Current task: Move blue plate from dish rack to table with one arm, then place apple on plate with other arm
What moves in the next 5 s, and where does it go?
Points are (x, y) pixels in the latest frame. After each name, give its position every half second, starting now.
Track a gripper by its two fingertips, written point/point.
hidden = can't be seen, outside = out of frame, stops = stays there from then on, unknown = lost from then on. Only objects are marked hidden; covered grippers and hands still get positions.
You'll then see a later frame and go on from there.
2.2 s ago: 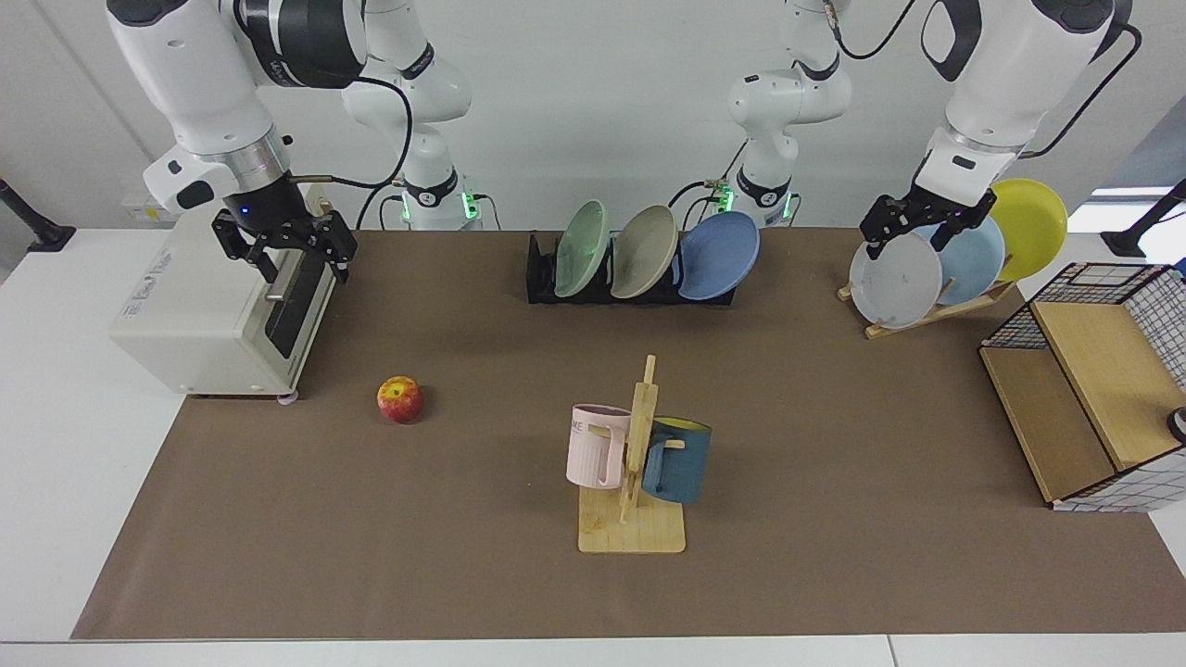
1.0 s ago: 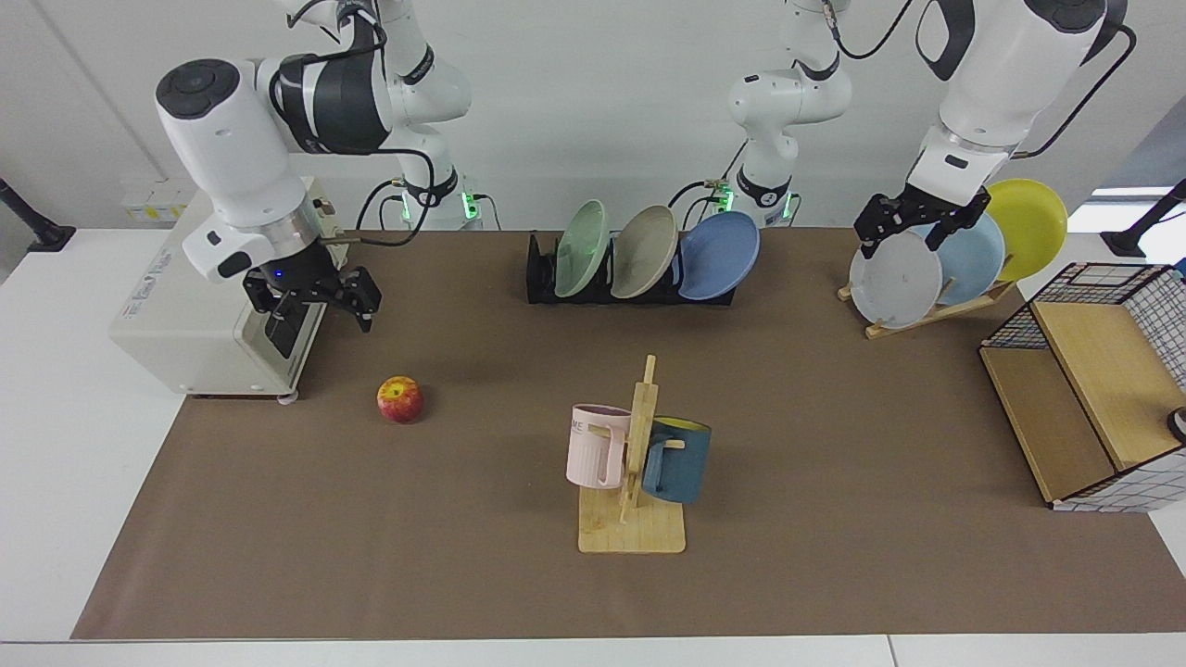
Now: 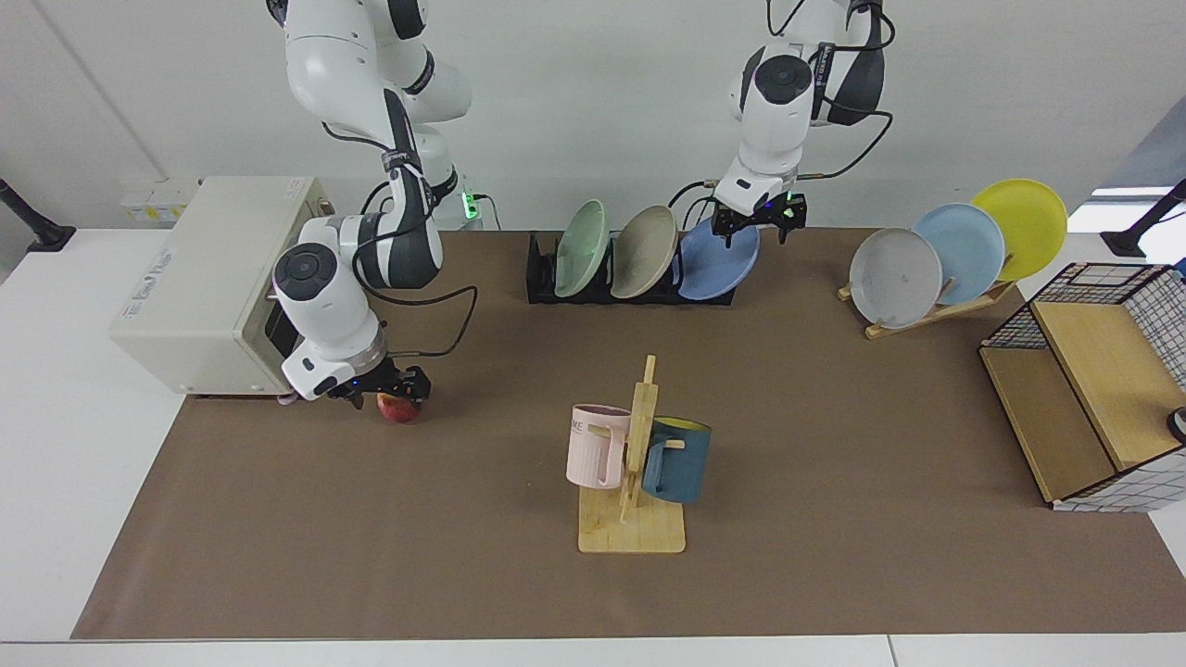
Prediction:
red apple: (398, 398) (398, 398) (395, 397) (387, 389) (363, 348) (343, 311) (343, 311) (343, 311) (344, 311) (361, 310) (403, 303)
blue plate: (717, 256) (717, 256) (715, 253) (710, 247) (705, 239) (729, 277) (713, 346) (649, 369) (614, 358) (616, 363) (615, 371)
robot's left gripper: (729, 246)/(779, 242) (718, 252)/(765, 247) (733, 252)/(749, 251) (732, 242)/(740, 242) (721, 220)/(728, 219) (765, 259)/(774, 257) (766, 337)/(771, 334) (674, 364)/(678, 362) (646, 352)/(651, 350) (651, 356)/(660, 352) (647, 357)/(671, 348)
robot's right gripper: (363, 406)/(416, 406) (372, 411)/(423, 411) (381, 412)/(419, 412) (375, 408)/(415, 408) (349, 355)/(393, 355) (327, 321)/(375, 321) (328, 322)/(375, 322) (328, 322)/(376, 322) (329, 322)/(376, 322) (342, 322)/(390, 321) (386, 318)/(434, 313)

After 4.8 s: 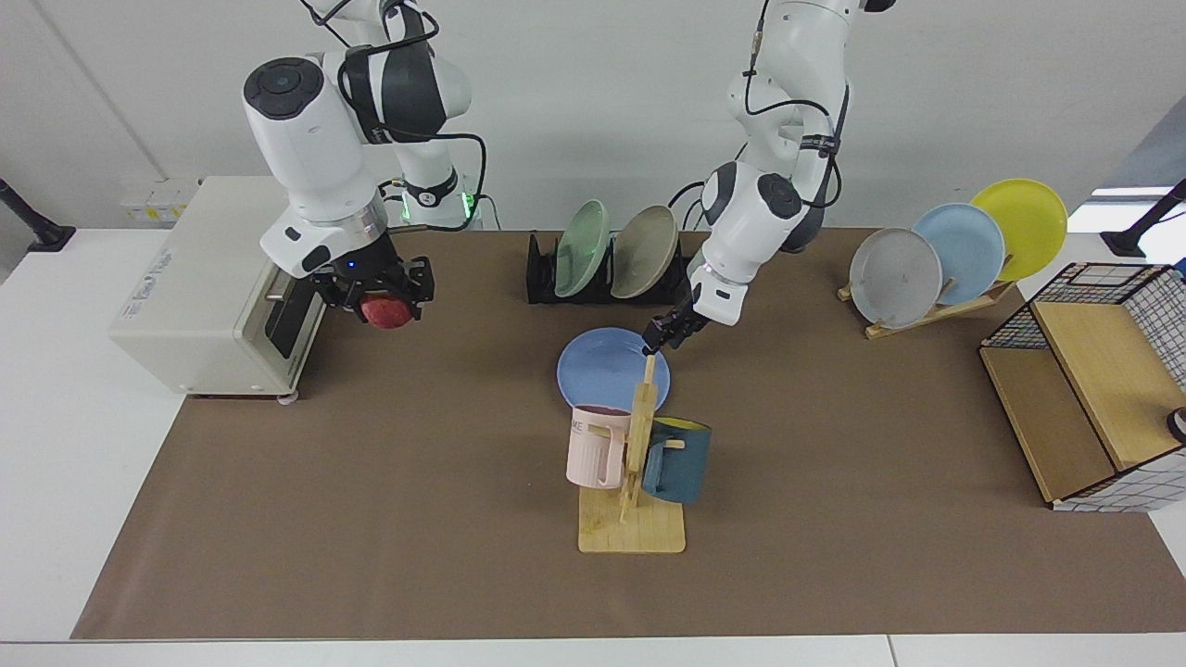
red apple: (385, 308) (431, 295) (473, 282) (525, 283) (585, 304) (619, 345) (624, 361) stops
robot's left gripper: (646, 357)/(669, 348) (668, 360)/(702, 348) (758, 303)/(806, 292) (852, 248)/(907, 242) (867, 235)/(924, 229) (865, 236)/(922, 230) (865, 236)/(922, 231) (865, 237)/(922, 231) (868, 242)/(926, 236) stops
robot's right gripper: (368, 320)/(416, 317) (414, 310)/(461, 304) (451, 297)/(497, 288) (511, 285)/(552, 272) (570, 315)/(607, 299) (604, 366)/(638, 353) (604, 377)/(648, 360) (590, 351)/(640, 332) (507, 288)/(563, 265) (375, 287)/(437, 275) (279, 290)/(343, 289)

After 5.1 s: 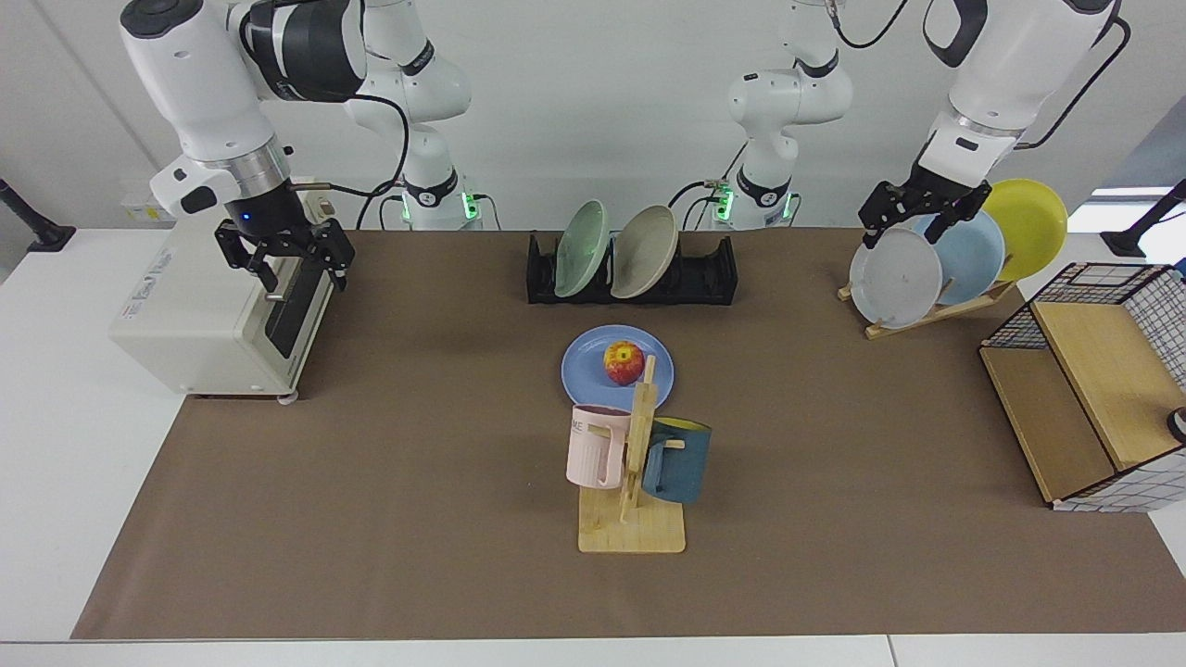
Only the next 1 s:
robot's right gripper: (277, 290)/(341, 289) (306, 276)/(369, 278) (293, 277)/(356, 280)

